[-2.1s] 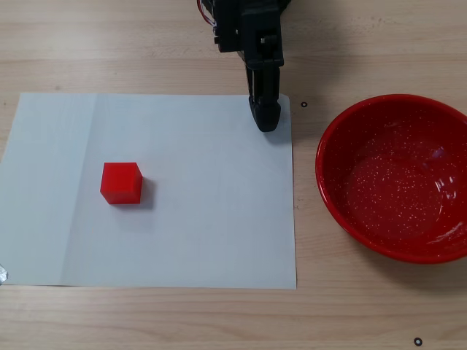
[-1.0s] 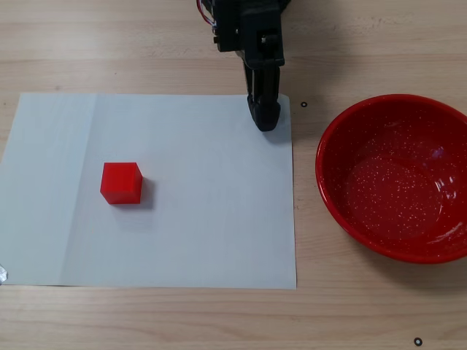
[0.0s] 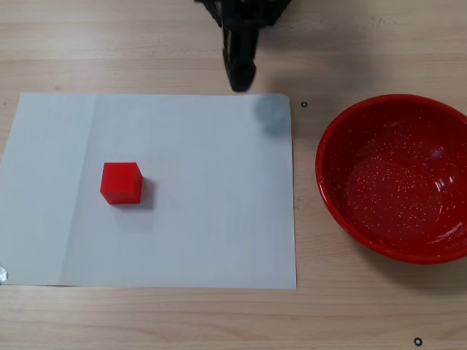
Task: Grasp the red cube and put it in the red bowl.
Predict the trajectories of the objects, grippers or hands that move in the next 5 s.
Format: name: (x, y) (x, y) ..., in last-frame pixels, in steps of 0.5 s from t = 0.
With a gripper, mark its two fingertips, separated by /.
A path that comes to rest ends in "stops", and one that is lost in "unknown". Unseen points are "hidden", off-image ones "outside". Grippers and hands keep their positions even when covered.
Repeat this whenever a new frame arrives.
black robot gripper: (240, 89)/(239, 85) (212, 67)/(213, 64) (175, 84)/(178, 78) (130, 116)/(139, 96) (107, 162)/(124, 110) (100, 200)/(122, 111) (106, 219)/(122, 127) (108, 235)/(122, 143) (115, 248)/(125, 155) (116, 252)/(126, 158) (116, 252)/(125, 160)

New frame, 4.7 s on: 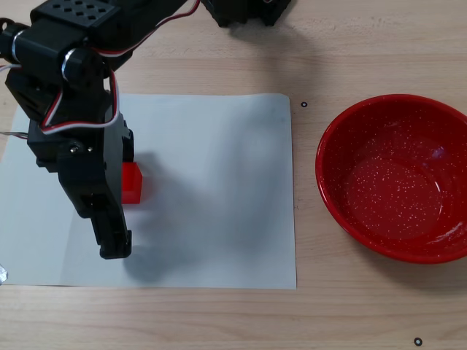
red cube: (121, 183) (121, 183) (120, 198) (115, 190) (118, 174) (179, 160) (281, 141) (371, 131) (400, 186) (418, 198) (420, 177)
black robot gripper: (117, 254)/(126, 160) (116, 252)/(125, 160) (120, 230)/(123, 182) (113, 222)/(118, 173) (118, 206)/(122, 156) (185, 191)/(178, 145) (296, 168)/(270, 126) (394, 142)/(348, 103) (420, 135)/(363, 96) (433, 127)/(380, 95) (412, 122)/(385, 105)

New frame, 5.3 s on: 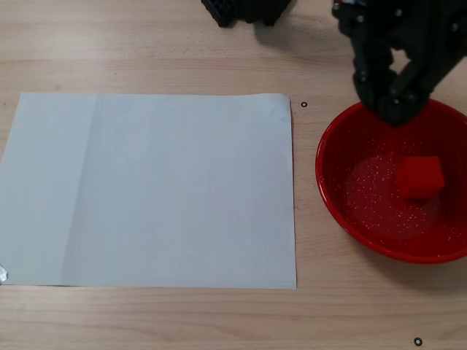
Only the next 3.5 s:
black robot gripper: (393, 121)/(382, 112) (340, 126)/(331, 119) (286, 132)/(280, 126) (277, 143)/(273, 138) (279, 142)/(275, 137) (270, 133)/(267, 128) (267, 130)/(264, 125) (267, 129)/(263, 125)

